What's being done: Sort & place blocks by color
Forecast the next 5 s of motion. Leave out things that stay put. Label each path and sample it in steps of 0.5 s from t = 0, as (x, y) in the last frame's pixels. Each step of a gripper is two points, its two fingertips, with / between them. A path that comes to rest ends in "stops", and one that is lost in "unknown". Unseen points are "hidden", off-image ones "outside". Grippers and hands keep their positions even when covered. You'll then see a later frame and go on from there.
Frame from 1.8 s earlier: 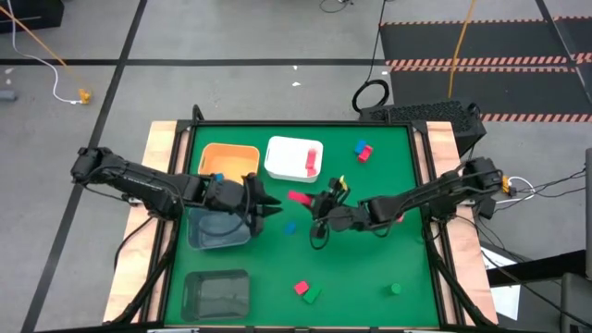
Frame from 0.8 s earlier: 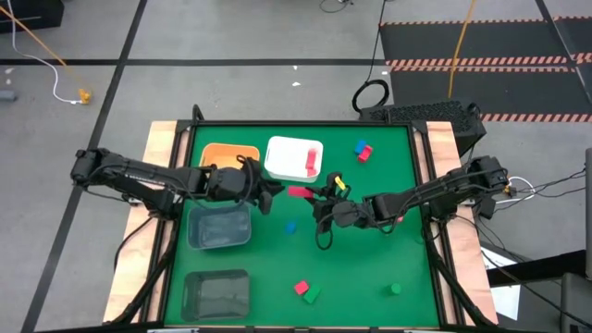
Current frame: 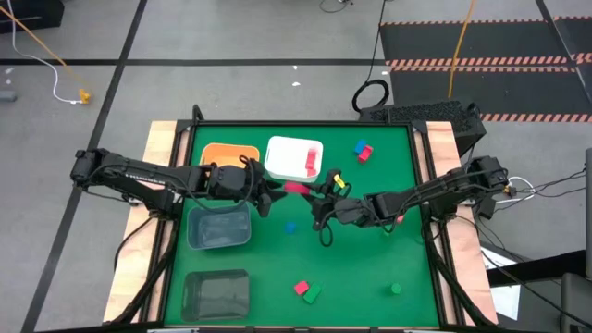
long red block: (297, 188) (290, 192) (291, 192) (286, 195) (258, 208) (230, 220) (220, 226) (226, 226) (232, 226) stops
robot's left gripper: (282, 185)/(287, 193) (287, 188)/(291, 198) (289, 191)/(290, 193) (289, 190)/(290, 192) (273, 203)/(274, 205) (226, 218)/(228, 219) (215, 221)/(218, 223) (214, 221)/(221, 226) (232, 224)/(240, 229) (258, 206)/(259, 212) (259, 205)/(259, 212)
robot's right gripper: (301, 190)/(303, 185) (295, 194)/(296, 189) (295, 194)/(296, 188) (291, 200)/(297, 184) (301, 217)/(307, 199) (311, 235)/(319, 223) (320, 257)/(327, 250) (332, 267)/(336, 260) (362, 238)/(373, 233) (384, 220)/(395, 212) (391, 218)/(403, 207)

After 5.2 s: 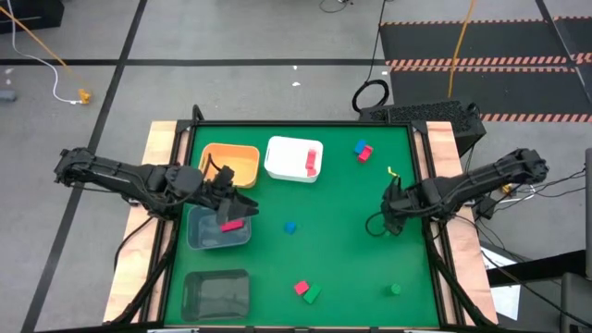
red cube: hidden hidden hidden hidden hidden (342, 179) (327, 166) (306, 162) (301, 157) (301, 154) (301, 151)
robot's left gripper: (259, 205)/(259, 211) (259, 203)/(260, 209) (259, 202)/(260, 208) (259, 202)/(260, 208) (259, 201)/(260, 208) (265, 184)/(267, 193) (280, 181)/(277, 189) (291, 160)/(291, 162) (290, 140)/(290, 141) (296, 146)/(295, 147) (298, 152)/(295, 154)
robot's right gripper: (392, 218)/(402, 205) (393, 215)/(399, 200) (391, 220)/(398, 206) (394, 219)/(401, 210) (368, 219)/(372, 215) (337, 182)/(339, 177) (322, 169)/(326, 161) (297, 165)/(301, 157) (295, 158)/(299, 150) (296, 153)/(300, 145) (295, 153)/(298, 145)

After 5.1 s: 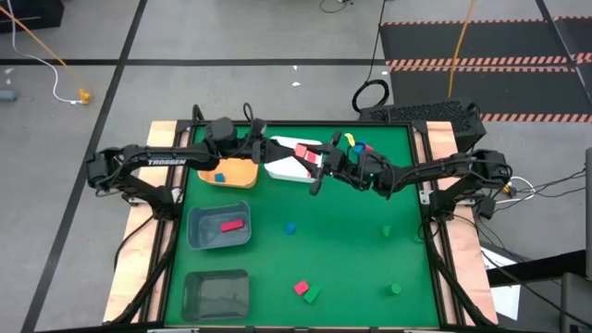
red cube: (301, 151) (298, 152) (296, 154) (296, 154) (293, 146) (286, 152) (283, 160) (290, 162) (295, 158) stops
robot's left gripper: (297, 153)/(295, 154) (298, 152)/(296, 153) (298, 153)/(296, 154) (297, 152)/(297, 153) (295, 145)/(294, 145) (280, 149)/(283, 151) (284, 160)/(288, 162) (283, 159)/(290, 163) (303, 150)/(304, 158) (303, 140)/(301, 149) (295, 124)/(295, 130)
robot's right gripper: (294, 154)/(298, 146) (291, 158)/(295, 150) (290, 157)/(293, 149) (290, 158)/(294, 147) (294, 163)/(300, 148) (313, 171)/(321, 163) (316, 191)/(323, 187) (321, 206)/(329, 204) (335, 175)/(344, 173) (352, 158)/(363, 156) (359, 208)/(369, 209)

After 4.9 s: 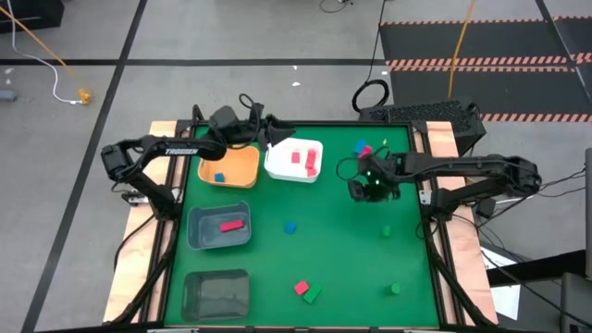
green cube: (386, 230) (386, 230) (386, 230) hidden hidden hidden hidden hidden (333, 205) (331, 195) (329, 182)
robot's left gripper: (297, 125)/(296, 131) (295, 126)/(293, 132) (299, 139)/(296, 145) (300, 142)/(296, 148) (300, 144)/(296, 150) (302, 152)/(298, 158) (304, 160)/(299, 166) (303, 165)/(297, 171) (301, 173)/(294, 178) (308, 177)/(305, 178) (310, 172)/(308, 172)
robot's right gripper: (354, 201)/(364, 201) (382, 222)/(395, 222) (375, 230)/(387, 232) (377, 235)/(388, 236) (374, 238)/(385, 237) (377, 248)/(386, 243) (379, 247)/(385, 241) (367, 252)/(370, 248) (334, 214)/(336, 210) (327, 177)/(329, 171) (325, 178)/(327, 170)

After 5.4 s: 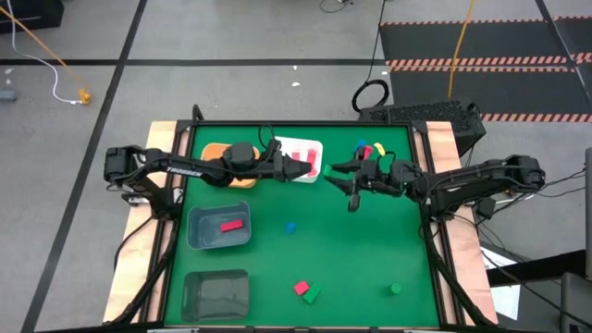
green cube: (327, 171) (319, 172) (310, 173) (307, 174) (308, 172) (303, 198) (294, 244) (261, 310) (244, 317) (231, 305) (224, 291)
robot's left gripper: (311, 170)/(312, 166) (311, 172)/(312, 168) (311, 177)/(312, 173) (311, 179)/(312, 177) (311, 180)/(312, 178) (310, 192)/(310, 191) (296, 249)/(296, 249) (263, 315)/(263, 318) (238, 325)/(242, 330) (224, 297)/(231, 301) (217, 284)/(228, 289)
robot's right gripper: (325, 176)/(326, 168) (313, 177)/(314, 170) (303, 179)/(305, 171) (303, 180)/(305, 172) (307, 189)/(307, 177) (329, 192)/(330, 182) (330, 197)/(332, 192) (334, 218)/(335, 215) (343, 241)/(345, 235) (348, 246)/(351, 241) (350, 244)/(354, 238)

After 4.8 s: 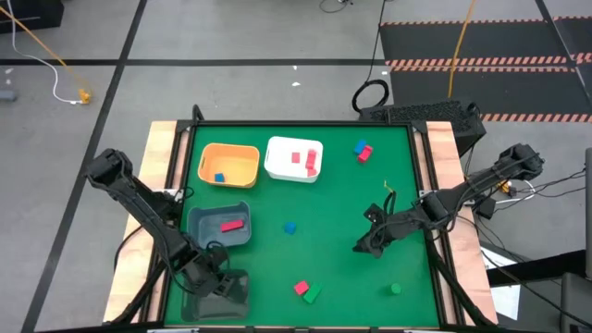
green cylinder: (394, 290) (394, 290) (394, 290) (394, 290) hidden hidden hidden hidden hidden hidden (295, 238)
robot's left gripper: (217, 287)/(227, 292) (229, 284)/(237, 287) (259, 265)/(265, 270) (272, 247)/(278, 251) (280, 241)/(285, 246) (280, 245)/(285, 250) (280, 246)/(285, 251) (280, 246)/(285, 251) (277, 261)/(280, 270) (280, 246)/(280, 261) (289, 226)/(290, 242)
robot's right gripper: (353, 250)/(357, 244) (342, 237)/(345, 233) (355, 248)/(357, 241) (397, 277)/(403, 269) (394, 286)/(402, 273) (390, 293)/(398, 279) (395, 294)/(400, 282) (398, 292)/(400, 285) (363, 292)/(365, 285) (305, 257)/(305, 252) (298, 240)/(296, 238)

